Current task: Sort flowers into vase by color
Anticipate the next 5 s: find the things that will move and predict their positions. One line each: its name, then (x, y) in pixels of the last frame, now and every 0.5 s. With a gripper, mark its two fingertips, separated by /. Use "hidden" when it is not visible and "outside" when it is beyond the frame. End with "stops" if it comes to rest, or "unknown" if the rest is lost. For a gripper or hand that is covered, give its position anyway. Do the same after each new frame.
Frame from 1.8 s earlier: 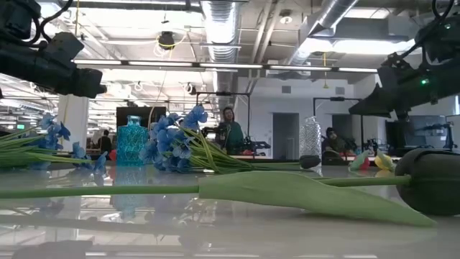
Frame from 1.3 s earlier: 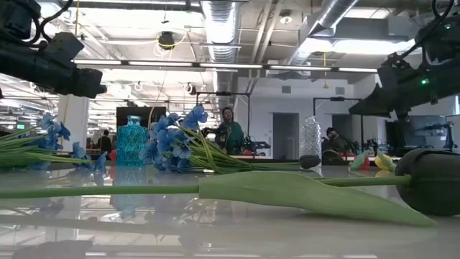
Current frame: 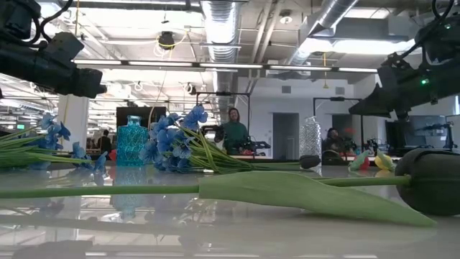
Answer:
blue flower bunch: (191, 146) (191, 146) (191, 146) (191, 146) (191, 146) (191, 146) (191, 146) (189, 146) (184, 139) (166, 38) (152, 23)
robot's left gripper: (103, 89)/(103, 89) (103, 89)/(103, 89) (103, 89)/(103, 89) (103, 89)/(103, 89) (104, 89)/(104, 89) (110, 84)/(110, 84) (110, 87)/(110, 87) (110, 87)/(110, 87) (110, 87)/(110, 87) (115, 86)/(115, 86) (115, 86)/(115, 86)
robot's right gripper: (350, 113)/(350, 114) (350, 113)/(350, 114) (349, 111)/(349, 112) (341, 67)/(341, 69) (300, 45)/(300, 47) (257, 91)/(257, 94) (248, 141)/(246, 142) (253, 177)/(249, 174) (249, 167)/(249, 167) (160, 25)/(160, 26) (144, 38)/(145, 39)

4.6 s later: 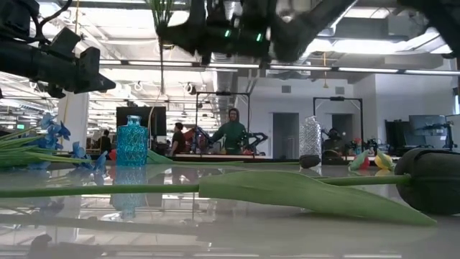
blue flower bunch: (162, 13) (150, 25) (147, 35) (140, 49) (140, 61) stops
robot's left gripper: (115, 86)/(115, 86) (115, 86)/(115, 86) (115, 86)/(115, 86) (115, 86)/(115, 86) (115, 86)/(115, 86) (115, 85)/(115, 85) (115, 85)/(115, 85) (126, 76)/(126, 76) (111, 77)/(111, 77) (80, 101)/(80, 101) (18, 71)/(18, 71)
robot's right gripper: (160, 29)/(160, 29) (142, 43)/(142, 44) (143, 60)/(144, 60) (134, 78)/(137, 80) (129, 86)/(138, 93) (153, 89)/(163, 95) (229, 103)/(235, 109) (272, 117)/(272, 118) (298, 124)/(298, 125) (275, 108)/(277, 106) (271, 104)/(272, 101)

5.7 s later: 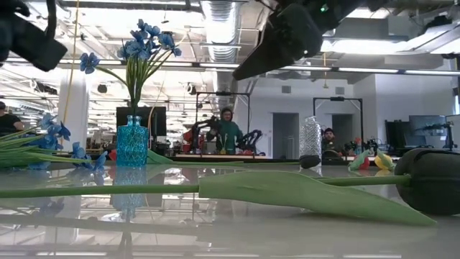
blue flower bunch: (139, 63) (139, 63) (139, 63) (139, 63) (139, 63) (139, 63) (139, 63) (139, 63) (139, 63) (136, 64) (129, 65)
blue flower bunch: (37, 147) (65, 135) (93, 122) (118, 92) (131, 13) (136, 10) (141, 14) (142, 38) (145, 52) (146, 57) (147, 59)
robot's left gripper: outside outside outside (88, 98)/(88, 97) outside outside (146, 25)/(146, 25) (146, 63)/(146, 63) (147, 72)/(148, 72) (148, 75)/(148, 75) (149, 82)/(149, 82)
robot's right gripper: (233, 78)/(233, 77) (227, 85)/(227, 85) (228, 86)/(228, 86) (227, 85)/(228, 86) (227, 90)/(227, 90) (231, 96)/(232, 97) (231, 91)/(231, 92) (242, 95)/(240, 97) (251, 97)/(247, 99) (257, 99)/(253, 101) (258, 98)/(253, 101)

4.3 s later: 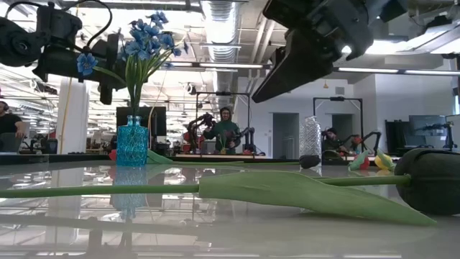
blue flower bunch: (139, 63) (132, 64) (129, 66) (130, 69) (128, 69) (131, 69) stops
blue flower bunch: (146, 56) (146, 58) (149, 62) (152, 67) (152, 64) (153, 68) (154, 72) stops
robot's left gripper: (147, 79)/(147, 78) (148, 79)/(148, 79) (152, 84)/(152, 84) (150, 94)/(150, 94) (150, 93)/(150, 92) (149, 98)/(149, 98) (148, 100)/(149, 97) (144, 94)/(146, 90) (122, 90)/(126, 86) (92, 71)/(96, 65) (63, 59)/(67, 49)

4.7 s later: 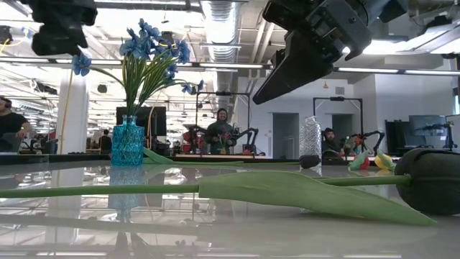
black tulip with green leaf: (302, 190) (302, 190) (302, 190) (302, 190) (302, 190) (302, 190) (302, 190) (310, 133) hidden hidden hidden
robot's left gripper: (84, 59)/(87, 50) (64, 57)/(66, 46) (55, 54)/(52, 41) (50, 50)/(34, 33) (56, 119)/(17, 108) (152, 115)/(131, 100) (145, 208)/(125, 212) (134, 170)/(133, 170) outside outside outside
robot's right gripper: (258, 98)/(254, 101) (258, 98)/(254, 101) (270, 111)/(265, 113) (281, 125)/(278, 125) (270, 115)/(268, 118) (295, 130)/(293, 132) (309, 121)/(307, 121) (301, 121)/(300, 120) (309, 105)/(309, 100) (306, 105)/(307, 100) (269, 63)/(273, 64)

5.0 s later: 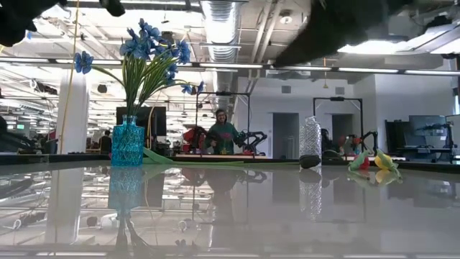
black tulip with green leaf: hidden hidden (135, 14) (149, 15) (163, 16) (181, 26) (200, 39) (208, 45) (205, 27) hidden hidden
robot's right gripper: (269, 63)/(273, 64) outside outside outside outside outside (189, 35)/(190, 36) (189, 33)/(190, 36) (189, 31)/(194, 49) (210, 77)/(214, 90) (220, 91)/(221, 100)

